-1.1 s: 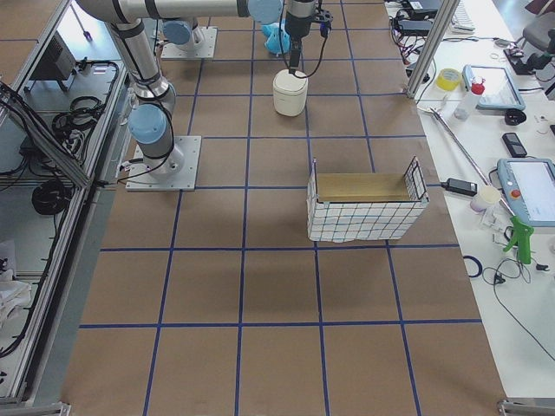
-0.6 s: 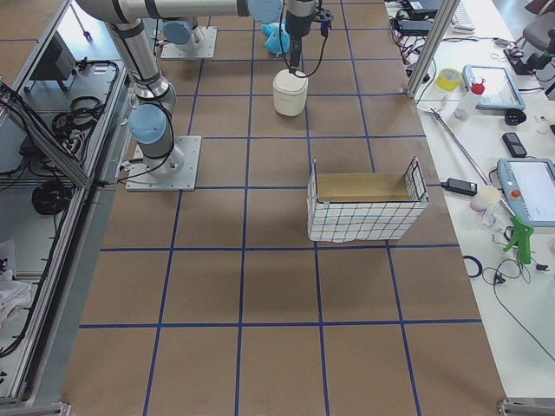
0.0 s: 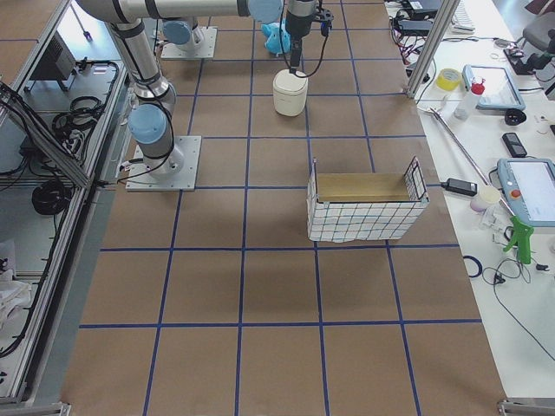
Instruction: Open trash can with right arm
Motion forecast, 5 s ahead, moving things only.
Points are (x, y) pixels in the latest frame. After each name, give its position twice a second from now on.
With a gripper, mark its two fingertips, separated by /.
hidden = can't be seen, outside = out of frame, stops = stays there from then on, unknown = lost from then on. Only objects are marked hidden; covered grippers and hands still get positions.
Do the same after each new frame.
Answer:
robot gripper: (293, 73)/(293, 71) (294, 73)/(294, 72) (294, 74)/(294, 72) (289, 72)/(289, 71) (284, 71)/(284, 69) (284, 70)/(284, 69) (293, 73)/(293, 71) (290, 80)/(290, 79) (288, 84)/(288, 82) (290, 78)/(290, 77) (293, 75)/(294, 73)

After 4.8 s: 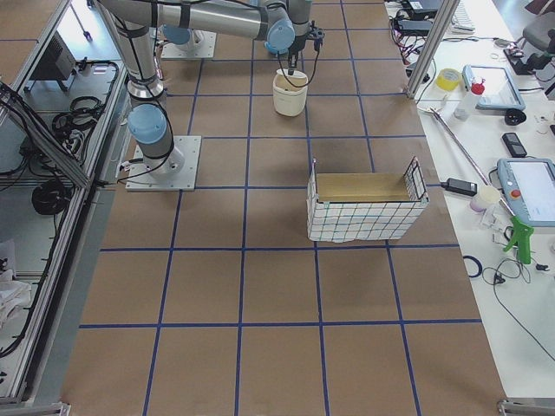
robot gripper: (290, 75)/(290, 73) (299, 76)/(299, 74) (307, 78)/(308, 75) (315, 80)/(317, 76) (309, 79)/(310, 76) (301, 79)/(302, 76) (297, 78)/(297, 75) (302, 75)/(302, 73) (307, 73)/(308, 71) stops

